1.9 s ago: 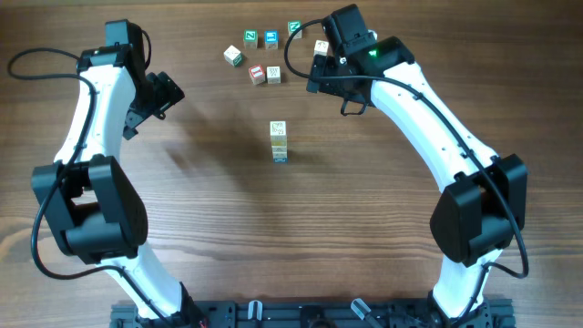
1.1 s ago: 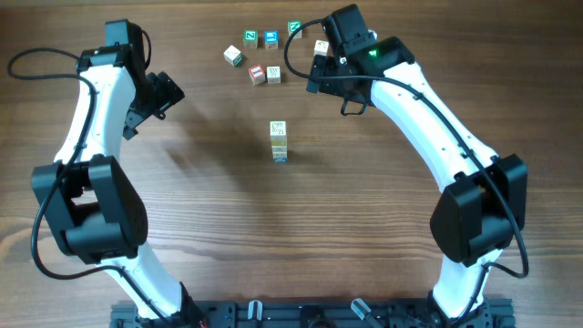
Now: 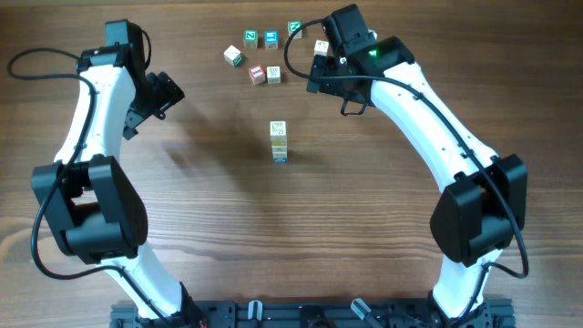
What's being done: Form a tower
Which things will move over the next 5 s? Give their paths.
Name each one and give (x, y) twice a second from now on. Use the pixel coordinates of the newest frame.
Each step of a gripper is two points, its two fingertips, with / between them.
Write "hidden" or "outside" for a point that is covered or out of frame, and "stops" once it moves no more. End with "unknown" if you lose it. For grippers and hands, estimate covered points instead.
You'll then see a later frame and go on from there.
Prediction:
robot's right gripper: (318, 80)/(361, 90) (325, 81)/(370, 88) (336, 58)/(390, 48) (373, 64)/(437, 48) (382, 105)/(435, 79) (377, 151)/(425, 126) (377, 176)/(421, 154) (383, 185)/(429, 163) stops

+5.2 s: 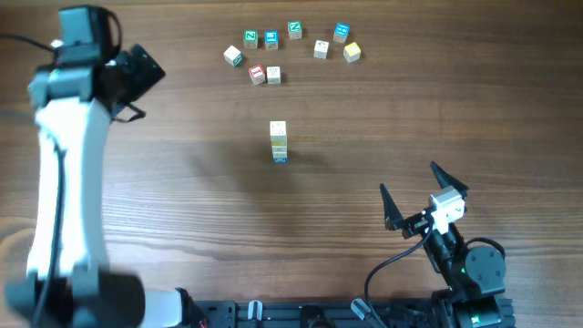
robot's left gripper: (109, 105)/(148, 71) (81, 104)/(124, 65) (131, 67)/(168, 45) (164, 129)/(198, 115) (177, 178)/(210, 165) (175, 194)/(209, 182) (171, 176)/(215, 179) (153, 172)/(204, 175) stops

